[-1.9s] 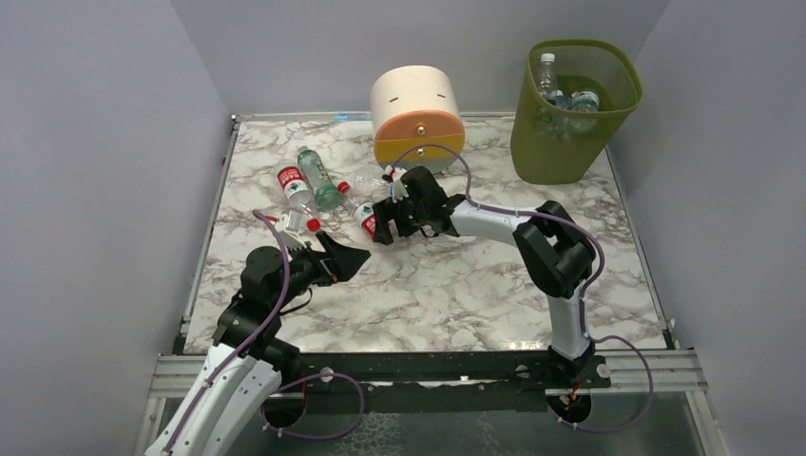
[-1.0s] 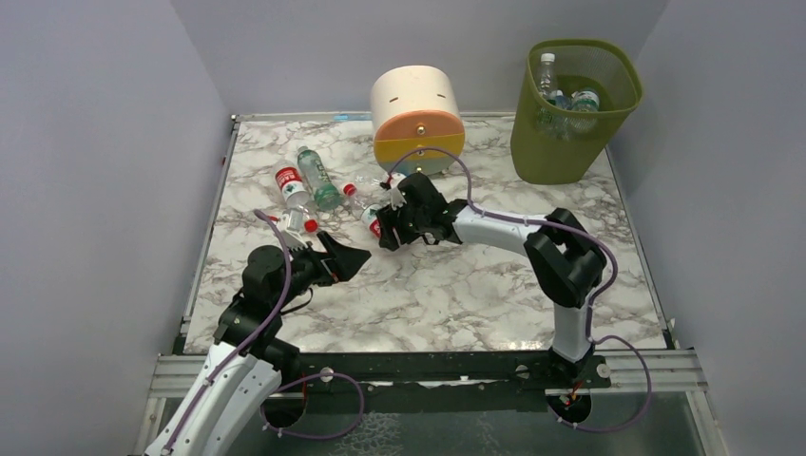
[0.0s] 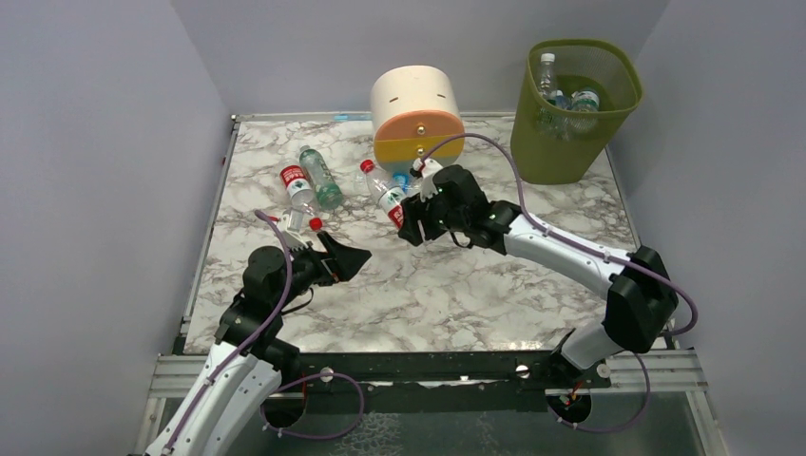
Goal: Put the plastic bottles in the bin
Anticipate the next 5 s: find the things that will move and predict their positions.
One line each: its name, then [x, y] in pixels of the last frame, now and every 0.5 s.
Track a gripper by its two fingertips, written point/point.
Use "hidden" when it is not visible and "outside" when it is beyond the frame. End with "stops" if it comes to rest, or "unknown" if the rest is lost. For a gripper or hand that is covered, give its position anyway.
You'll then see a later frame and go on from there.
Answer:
clear bottle with red label and red cap: [388, 196] [392, 158] [472, 73] [543, 24] [571, 21] [573, 32] [559, 77] [555, 88] stops
right gripper: [402, 203]/[408, 243] [405, 173]/[408, 214] [480, 87]/[467, 133] [551, 34]/[525, 75] [583, 21]/[552, 60] [587, 26]/[554, 65] [580, 35]/[546, 73] [556, 55]/[522, 94] [495, 93]/[465, 131] [445, 131]/[427, 168] [425, 146]/[414, 181]

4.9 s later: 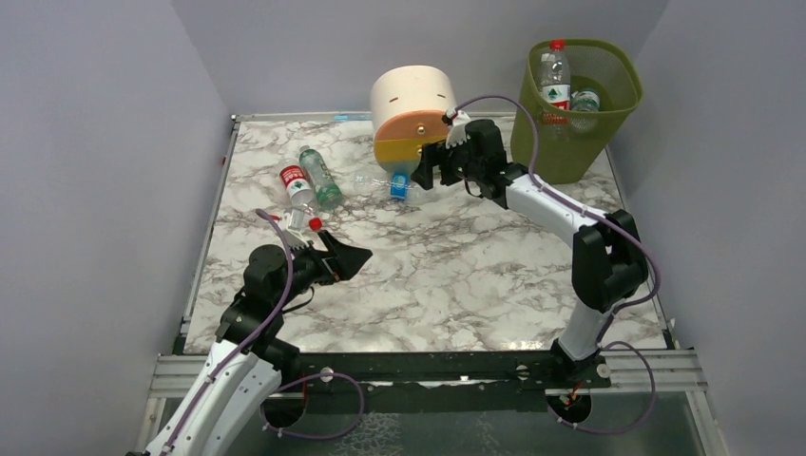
right gripper: [426, 146]/[414, 181] [422, 147]/[413, 180] [418, 155]/[410, 188] [413, 164]/[404, 195] [408, 174]/[398, 205] [401, 188]/[391, 219] [389, 175]/[385, 206] [382, 174]/[382, 206] [380, 175]/[383, 207] [383, 183]/[388, 214] [389, 185]/[393, 219]

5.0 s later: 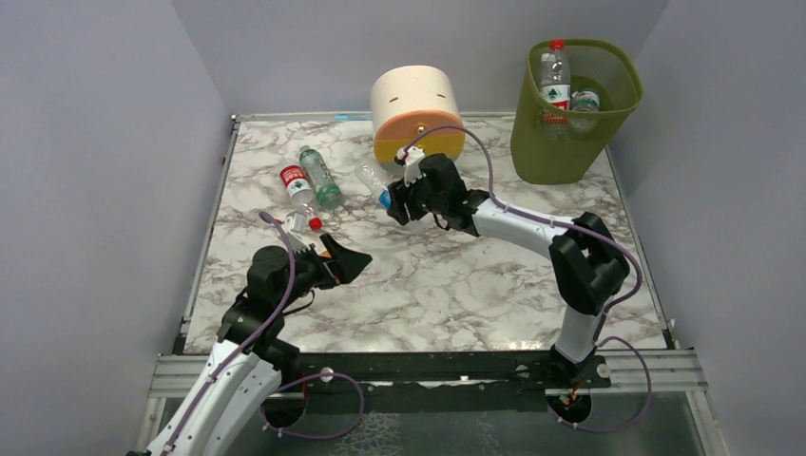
clear bottle with blue label: [383, 193] [388, 167] [394, 122] [475, 60] [551, 25] [592, 38] [588, 63] [585, 88] [588, 90] hidden [589, 89]
left gripper: [322, 234]/[373, 257] [316, 230]/[371, 249] [312, 227]/[370, 244] [316, 222]/[372, 242] [319, 219]/[374, 240] [321, 217]/[376, 239] [325, 216]/[379, 239] [329, 214]/[381, 239] [330, 214]/[382, 239] [327, 214]/[378, 239] [322, 215]/[365, 244]
right gripper: [389, 185]/[393, 219] [403, 165]/[398, 200] [416, 130]/[402, 165] [484, 59]/[468, 98] [558, 15]/[536, 58] [604, 19]/[576, 63] [598, 32]/[569, 74] [591, 45]/[563, 86] [605, 29]/[569, 68] [548, 49]/[510, 84] [470, 119]/[438, 156]

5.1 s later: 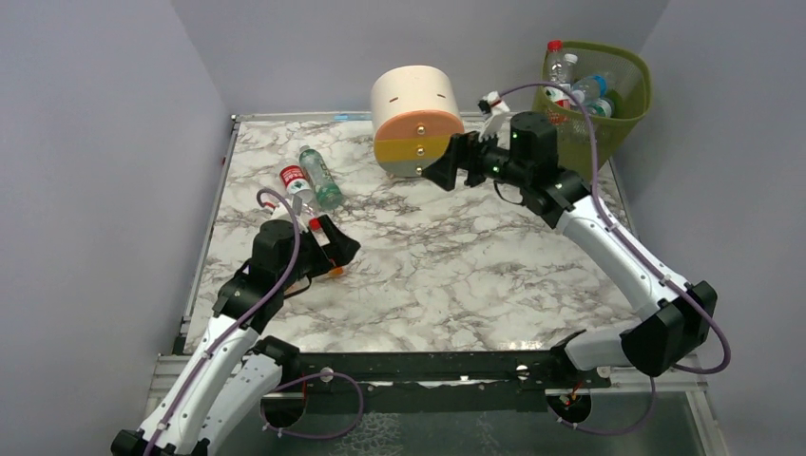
orange bottle with white cap: [309, 271] [309, 271] [309, 271] [309, 271] [309, 271] [309, 271] [310, 273] [320, 282] [335, 269] [367, 242] [396, 208]
left gripper: [321, 215]/[361, 246] [297, 220]/[335, 249] [277, 212]/[322, 237] [278, 208]/[324, 234] [277, 208]/[324, 233] [270, 214]/[319, 234] [264, 215]/[316, 232] [264, 217]/[316, 233] [277, 211]/[325, 232] [305, 190]/[356, 212] [319, 187]/[371, 211]
right gripper: [453, 136]/[423, 174] [409, 181]/[389, 222] [374, 214]/[365, 253] [350, 233]/[343, 268] [333, 237]/[326, 273] [324, 249]/[319, 282] [326, 257]/[325, 285] [346, 267]/[345, 293] [364, 258]/[364, 284] [387, 239]/[395, 268] [415, 210]/[422, 245]

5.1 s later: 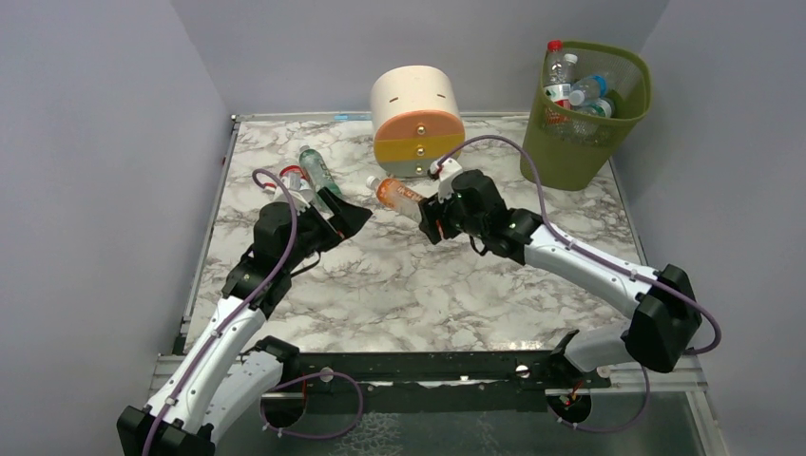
orange bottle with white cap: [402, 200] [435, 142] [517, 48] [585, 28] [604, 36] [622, 45] [618, 59] [615, 73] [618, 75] stops
left gripper: [321, 188]/[373, 212] [330, 191]/[379, 217] [339, 190]/[387, 219] [343, 190]/[389, 220] [344, 191]/[390, 222] [345, 193]/[392, 223] [346, 193]/[392, 223] [346, 193]/[393, 223] [345, 193]/[392, 222] [345, 193]/[391, 223] [340, 191]/[383, 222]
right gripper: [422, 203]/[427, 239] [456, 150]/[451, 190] [533, 64]/[515, 105] [592, 43]/[562, 82] [609, 50]/[576, 86] [626, 58]/[591, 91] [629, 55]/[591, 88] [632, 52]/[592, 86] [634, 60]/[593, 93] [633, 76]/[587, 104] [595, 107]/[546, 130]

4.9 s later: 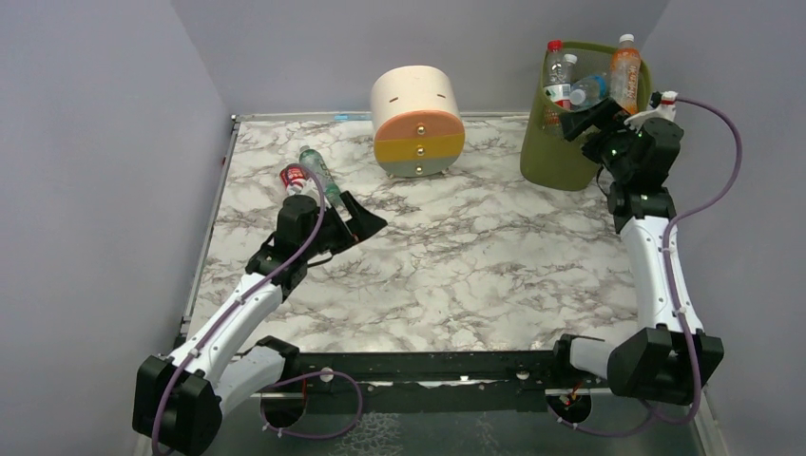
clear bottle with red label and red cap: [298, 193] [298, 193] [298, 193] [298, 193] [298, 193] [298, 193] [296, 195] [310, 199] [333, 205] [355, 210] [379, 214]
left gripper: [344, 191]/[388, 223] [324, 190]/[363, 219] [306, 153]/[338, 186] [291, 160]/[317, 180] [285, 193]/[317, 183] [285, 199]/[317, 186] [285, 202]/[314, 189] [294, 190]/[323, 195] [311, 173]/[345, 205] [332, 178]/[369, 214] [354, 181]/[391, 219]
right gripper: [609, 99]/[560, 123] [529, 137]/[484, 160] [500, 161]/[458, 191] [486, 171]/[451, 204] [482, 174]/[448, 208] [480, 175]/[447, 209] [480, 178]/[447, 212] [478, 180]/[444, 214] [474, 179]/[439, 215] [470, 170]/[430, 209] [466, 161]/[424, 204]

